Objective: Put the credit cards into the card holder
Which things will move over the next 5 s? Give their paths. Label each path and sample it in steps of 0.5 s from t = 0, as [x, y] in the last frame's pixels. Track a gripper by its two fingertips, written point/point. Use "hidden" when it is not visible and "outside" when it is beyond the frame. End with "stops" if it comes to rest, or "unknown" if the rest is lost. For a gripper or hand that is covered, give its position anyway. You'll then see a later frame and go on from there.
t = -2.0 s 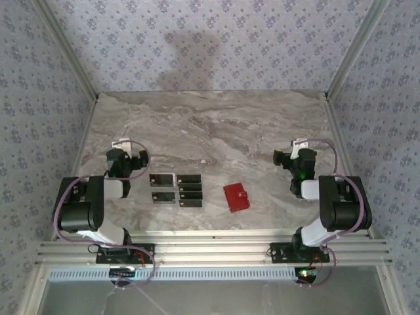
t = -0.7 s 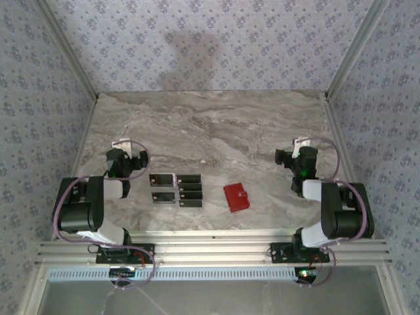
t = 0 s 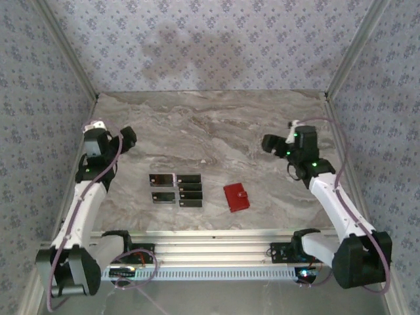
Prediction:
clear acrylic rack with black cards: [177, 190] [177, 190] [177, 190] [177, 190] [178, 188] [178, 187] [179, 187] [179, 187] [181, 185] [190, 176] [205, 162]
black credit card: [163, 197] [163, 197] [163, 197] [164, 196] [165, 195] [166, 193] [167, 194] [168, 195] [170, 194] [179, 186] [194, 170]
robot's left gripper: [106, 142]/[128, 131] [130, 179]/[149, 167] [143, 182]/[160, 171] [151, 178]/[168, 168] [153, 175]/[171, 165] [152, 175]/[171, 166] [151, 182]/[169, 173] [147, 190]/[165, 179] [155, 189]/[172, 180] [164, 183]/[183, 175] [181, 166]/[200, 160]
robot's right gripper: [266, 139]/[285, 144] [201, 189]/[219, 184] [197, 193]/[213, 189] [194, 183]/[207, 182] [196, 174]/[205, 175] [197, 177]/[206, 177] [193, 187]/[207, 187] [194, 185]/[208, 185] [195, 181]/[208, 181] [202, 169]/[214, 170] [218, 155]/[229, 157]

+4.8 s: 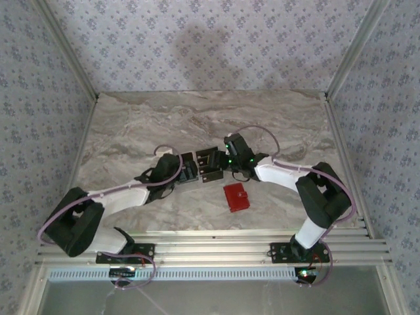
clear acrylic rack with black cards: [198, 167] [217, 154] [230, 152] [241, 151] stops
black credit card: [187, 177] [205, 161] [218, 158] [227, 155] stops
robot's left gripper: [173, 173]/[193, 166] [194, 157]/[213, 152] [214, 148]/[233, 144] [216, 149]/[236, 146] [215, 147]/[235, 145] [208, 142]/[229, 140] [163, 165]/[185, 159] [159, 171]/[181, 164] stops
robot's right gripper: [211, 160]/[222, 162] [230, 148]/[242, 152] [251, 144]/[262, 149] [254, 145]/[265, 151] [254, 145]/[265, 152] [246, 156]/[259, 160] [237, 195]/[250, 192] [234, 194]/[246, 190] [236, 194]/[246, 191] [239, 195]/[246, 193] [242, 194]/[243, 193]

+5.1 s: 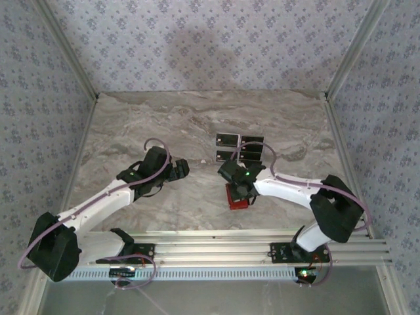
red card holder: [237, 196] [215, 184] [206, 183] [199, 183] [199, 186] [200, 187] [197, 186] [202, 188] stops
robot's left gripper: [163, 173]/[184, 166] [174, 177]/[192, 170] [184, 175]/[198, 169] [194, 173]/[194, 173] [175, 179]/[191, 174] [171, 182]/[189, 177] [174, 179]/[192, 174] [169, 184]/[187, 178] [168, 189]/[185, 184] stops
robot's right gripper: [241, 193]/[242, 193] [220, 183]/[220, 183] [207, 179]/[208, 179] [207, 180]/[208, 180] [212, 180]/[212, 180] [205, 179]/[206, 179] [205, 176]/[205, 176] [222, 189]/[223, 189] [223, 190]/[227, 190] [218, 184]/[228, 184] [207, 190]/[210, 190]

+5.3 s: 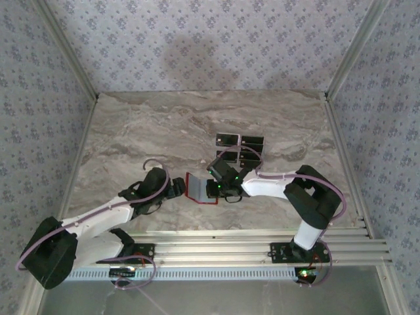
robot's left gripper: [163, 189]/[181, 184] [161, 190]/[179, 184] [163, 188]/[181, 183] [161, 192]/[178, 187] [161, 193]/[178, 188] [169, 193]/[186, 188] [168, 184]/[185, 178] [150, 187]/[168, 180] [147, 191]/[165, 184] [149, 192]/[167, 184] [160, 189]/[178, 184]
robot's right gripper: [209, 191]/[211, 191] [208, 191]/[210, 191] [208, 190]/[210, 190] [208, 190]/[210, 190] [207, 190]/[209, 190] [203, 189]/[210, 189] [203, 185]/[216, 185] [184, 190]/[203, 185] [189, 193]/[205, 187] [205, 188]/[221, 184] [218, 189]/[233, 186]

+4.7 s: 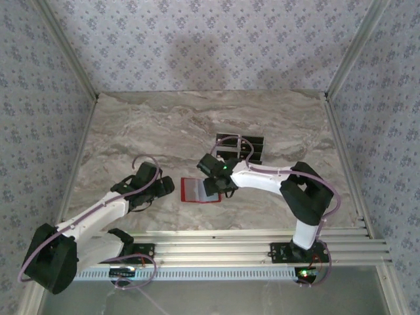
robot's left gripper: [151, 192]/[169, 185] [166, 188]/[185, 185] [170, 189]/[189, 189] [165, 190]/[184, 190] [162, 189]/[182, 189] [154, 180]/[177, 176] [154, 182]/[177, 177] stops
robot's right gripper: [212, 189]/[228, 185] [214, 182]/[223, 181] [214, 192]/[216, 192] [213, 191]/[215, 191] [215, 183]/[224, 182] [230, 157]/[243, 156] [239, 160]/[251, 155] [243, 160]/[255, 155] [247, 165]/[256, 161] [246, 163]/[257, 159] [235, 158]/[245, 152]

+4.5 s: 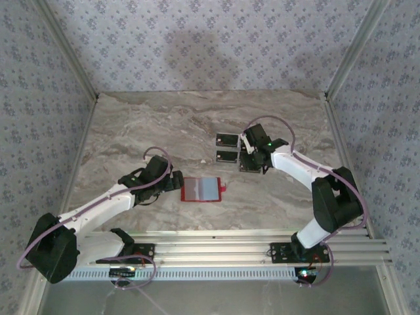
black credit card: [226, 156] [226, 156] [226, 156] [226, 156] [225, 156] [225, 155] [223, 150] [221, 147] [218, 144] [216, 161] [214, 173]
robot's left gripper: [155, 183]/[178, 178] [156, 183]/[179, 178] [156, 183]/[178, 178] [155, 183]/[178, 178] [155, 183]/[177, 178] [156, 184]/[178, 178] [156, 184]/[178, 178] [156, 184]/[178, 179] [158, 182]/[180, 177] [159, 178]/[182, 175] [165, 185]/[188, 187]
robot's right gripper: [246, 163]/[257, 158] [235, 158]/[245, 152] [226, 154]/[235, 147] [224, 157]/[230, 150] [226, 154]/[227, 152] [226, 153]/[226, 152] [223, 149]/[224, 148] [223, 146]/[223, 146] [216, 141]/[217, 141] [219, 154]/[219, 154] [218, 176]/[219, 176]

